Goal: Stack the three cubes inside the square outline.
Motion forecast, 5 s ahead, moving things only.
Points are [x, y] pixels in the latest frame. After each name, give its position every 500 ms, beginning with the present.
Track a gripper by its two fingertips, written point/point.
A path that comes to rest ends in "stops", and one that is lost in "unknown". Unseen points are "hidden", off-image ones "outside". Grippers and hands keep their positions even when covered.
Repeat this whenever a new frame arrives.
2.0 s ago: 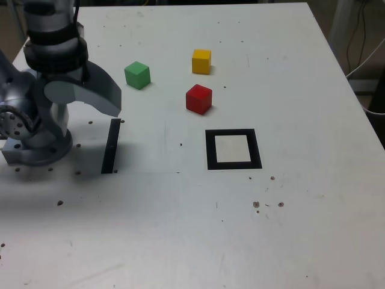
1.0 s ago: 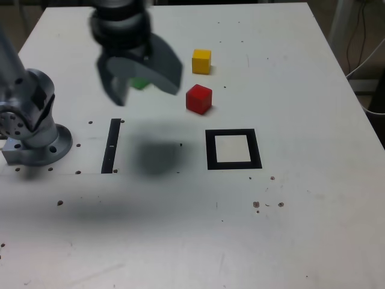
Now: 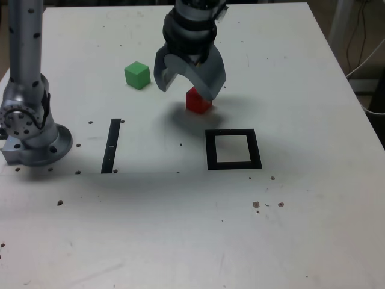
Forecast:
red cube: [199, 99] [199, 99] [199, 99] [197, 99] [195, 98] [199, 106] [213, 122] [226, 129] [230, 138] [232, 140] [235, 142]
gripper: [213, 107]/[172, 84] [214, 114]/[179, 92] [205, 110]/[185, 97] [202, 108]/[186, 98] [201, 108]/[188, 100] [195, 113]/[186, 109] [220, 123]/[211, 122] [226, 135]/[217, 134] [233, 144]/[221, 143] [253, 149]/[223, 144] [269, 148]/[217, 140]

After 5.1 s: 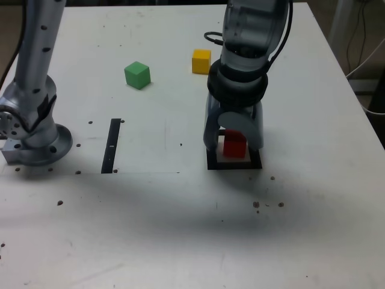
gripper: [269, 148]/[216, 140] [267, 132]/[212, 125] [243, 116]/[191, 106] [224, 94]/[176, 85] [220, 63]/[177, 57] [226, 59]/[186, 49] [219, 70]/[183, 60] [216, 68]/[191, 62] [213, 69]/[192, 64] [205, 70]/[191, 66] [204, 69]/[194, 66]

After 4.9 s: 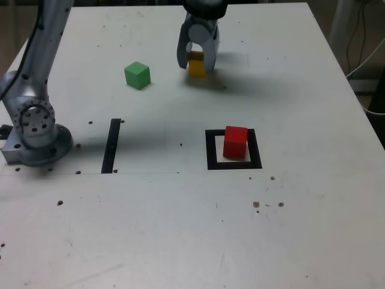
yellow cube: [197, 64] [211, 41] [212, 76] [229, 115] [232, 120] [235, 124] [238, 126] stops
gripper: [203, 70]/[192, 67] [217, 49]/[204, 46] [220, 87]/[205, 84] [234, 125]/[219, 121] [238, 131]/[223, 127] [241, 134]/[226, 130] [265, 141]/[226, 130] [276, 141]/[222, 126] [235, 88]/[182, 76] [184, 60]/[138, 55] [163, 56]/[123, 63]

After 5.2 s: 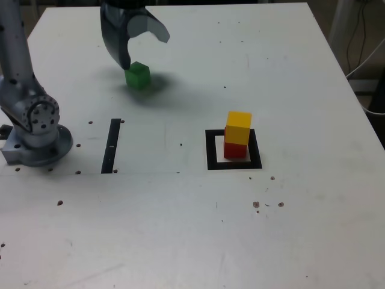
green cube: [138, 75] [138, 75] [138, 75] [139, 76] [141, 77] [168, 72] [188, 78] [206, 86] [221, 97] [233, 106] [236, 108]
gripper: [162, 55]/[124, 63] [153, 73]/[121, 79] [156, 79]/[126, 84] [139, 82]/[129, 83] [135, 83]/[131, 84] [165, 78]/[160, 78] [188, 88]/[183, 86] [206, 93]/[200, 92] [223, 109]/[216, 107] [233, 110]/[226, 108] [240, 114]/[227, 111]

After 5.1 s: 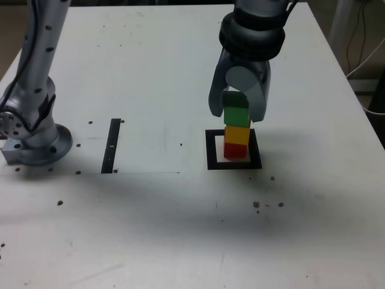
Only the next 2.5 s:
gripper: [243, 116]/[228, 112] [272, 122]/[227, 109] [277, 122]/[223, 106] [276, 123]/[220, 107] [249, 96]/[192, 84] [146, 114]/[92, 92]

